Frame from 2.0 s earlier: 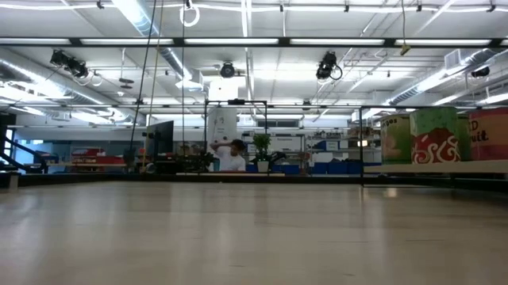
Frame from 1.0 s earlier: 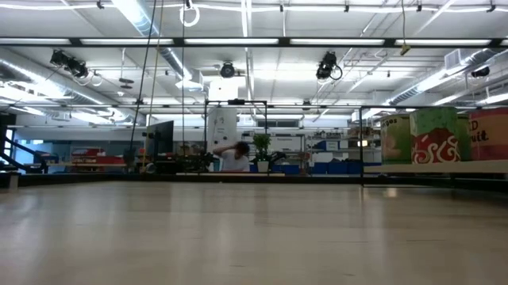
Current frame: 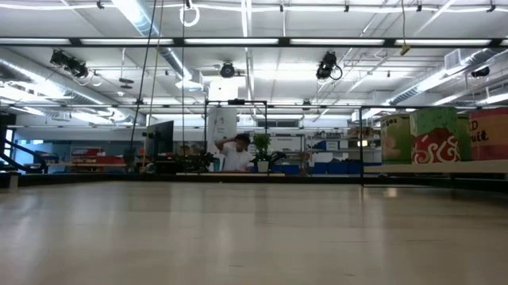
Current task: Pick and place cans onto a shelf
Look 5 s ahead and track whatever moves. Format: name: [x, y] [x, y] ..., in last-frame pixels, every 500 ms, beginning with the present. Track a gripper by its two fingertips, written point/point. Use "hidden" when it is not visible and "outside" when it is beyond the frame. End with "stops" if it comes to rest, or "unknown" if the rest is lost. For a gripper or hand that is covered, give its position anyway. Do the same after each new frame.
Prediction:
pastel striped can: hidden hidden hidden hidden hidden [453, 26] [468, 43] hidden hidden hidden hidden
robot's right gripper: outside outside outside outside outside outside/[411, 13] [471, 31]/[445, 50] outside outside outside outside

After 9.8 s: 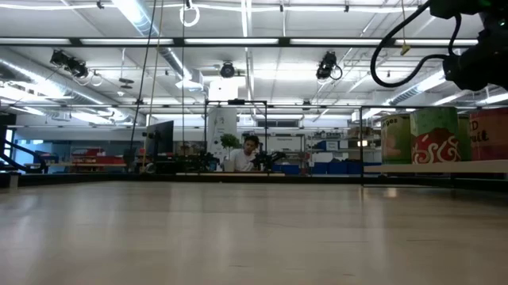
robot's right gripper: outside outside outside outside outside [449, 27]/[476, 42] [393, 2]/[409, 25] outside/[396, 22] outside/[369, 11] stops

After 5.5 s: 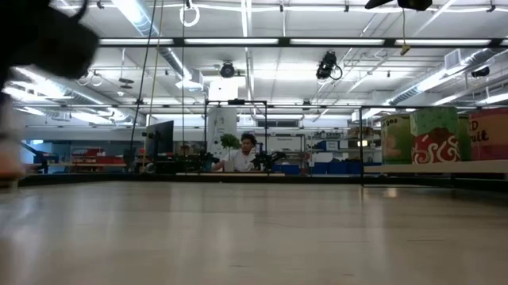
mandarin oranges can: [2, 142] [239, 56] [313, 105] [313, 153] [281, 159] [249, 166] [262, 172] [273, 175] stops
robot's left gripper: outside [251, 71]/[279, 35] [311, 120]/[344, 101] [307, 159]/[337, 153] [290, 175]/[270, 186] [271, 178]/[216, 191] [294, 167]/[232, 187] [198, 68]/[152, 48] [117, 8]/outside outside outside
robot's right gripper: outside/[366, 8] outside outside outside outside outside outside outside outside outside [313, 111]/[244, 107]

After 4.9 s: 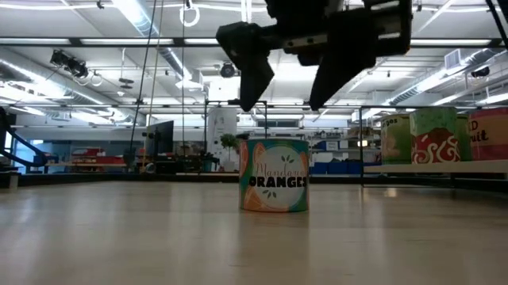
mandarin oranges can: [274, 175] [288, 175] [299, 176] [307, 175] [314, 175] [316, 175] [311, 175] [298, 177] [300, 177] [310, 177] [305, 138]
robot's right gripper: [315, 104]/[248, 106] [302, 146]/[234, 134] [304, 153]/[242, 149] [317, 123]/[267, 135] [312, 145]/[278, 146] [332, 164]/[300, 166] [389, 93]/[345, 142] [321, 45]/[245, 71] [361, 132]/[261, 131] [362, 181]/[278, 180] [348, 143]/[277, 152]

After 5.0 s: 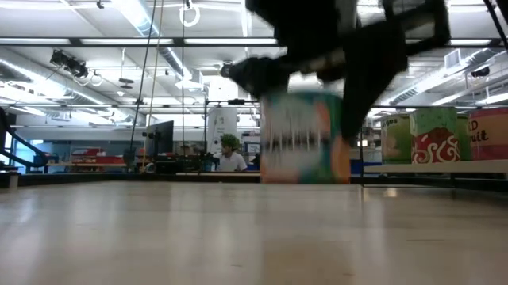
mandarin oranges can: [305, 138] [414, 60] [439, 84] [464, 107] [475, 124] [479, 126] [482, 129] [484, 132] [485, 135] [489, 135] [493, 135]
robot's right gripper: [348, 143]/[277, 152] [433, 50]/[395, 82] [443, 73]/[460, 88] [462, 95]/[467, 109] [482, 122]/[463, 132] [496, 121]/[474, 133] outside/[482, 132] [480, 93]/[462, 114] [492, 122]/[491, 123] [503, 123]/[502, 124] [497, 125]/[496, 125]

